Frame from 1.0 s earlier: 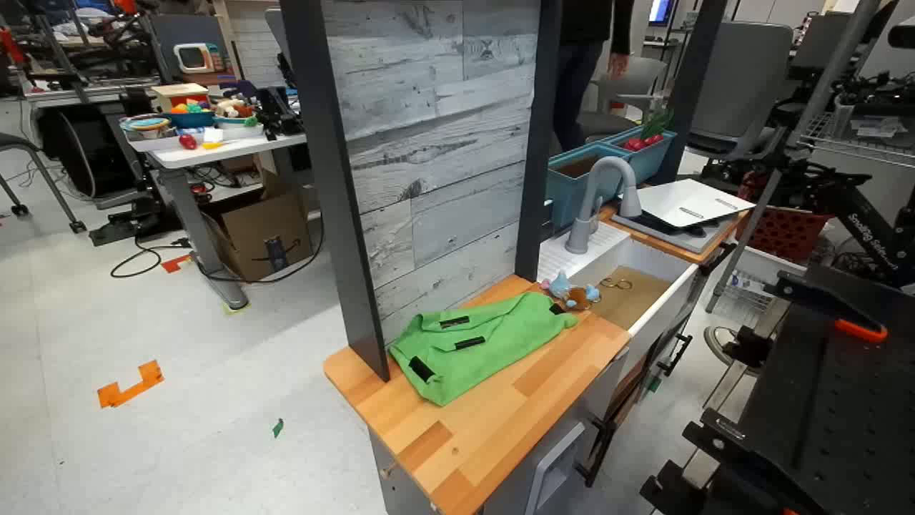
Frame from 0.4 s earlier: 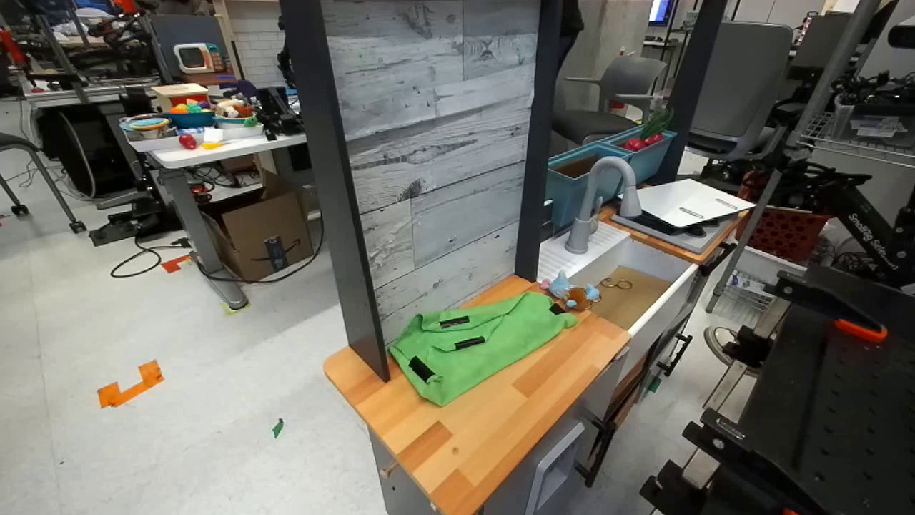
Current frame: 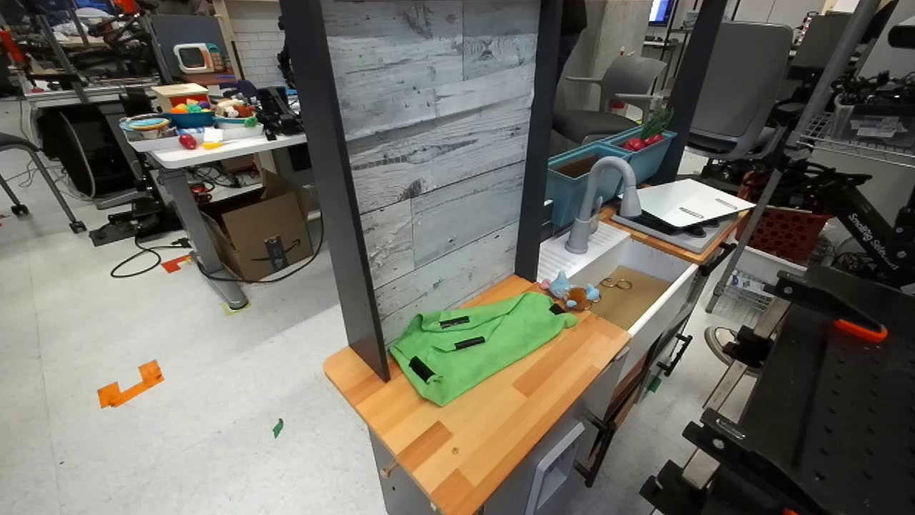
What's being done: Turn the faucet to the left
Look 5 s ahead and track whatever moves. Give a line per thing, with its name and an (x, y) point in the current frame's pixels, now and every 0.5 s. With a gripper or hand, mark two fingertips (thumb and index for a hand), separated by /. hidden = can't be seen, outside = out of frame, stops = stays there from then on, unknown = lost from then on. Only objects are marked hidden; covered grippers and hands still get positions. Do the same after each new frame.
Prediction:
human hand on the right: outside outside outside outside outside (894, 177)/(881, 187) (889, 195)/(875, 209) outside outside outside outside
gripper: outside outside outside outside outside/(758, 5) (720, 65)/(707, 76) (704, 109)/(682, 121) (697, 119)/(674, 131) (696, 122)/(672, 134) (685, 125)/(659, 138) (670, 143)/(644, 155)

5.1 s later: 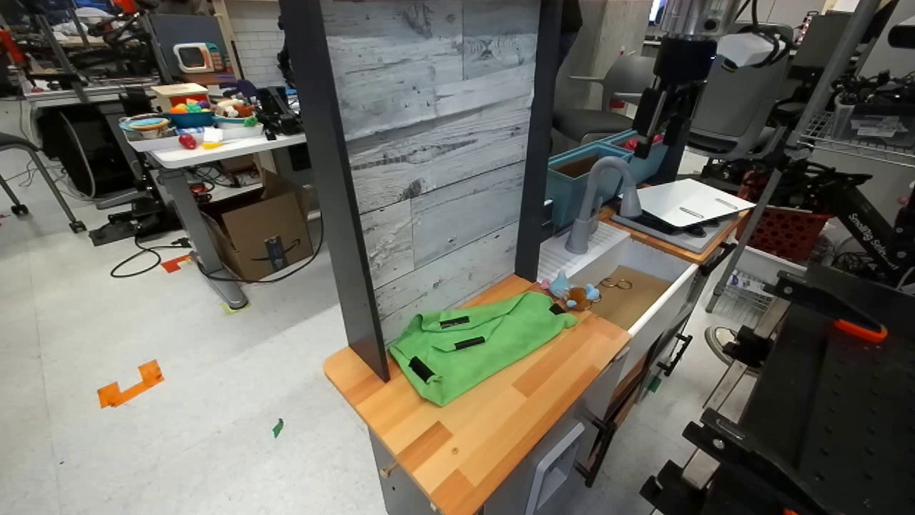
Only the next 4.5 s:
gripper: (668, 146)/(642, 158) (657, 162)/(631, 174) (644, 175)/(620, 186) (632, 186)/(622, 190) (629, 189)/(621, 191) (621, 191)/(611, 191) (609, 192)/(598, 190) (601, 191)/(589, 189) (595, 190)/(583, 187) (591, 178)/(572, 172)

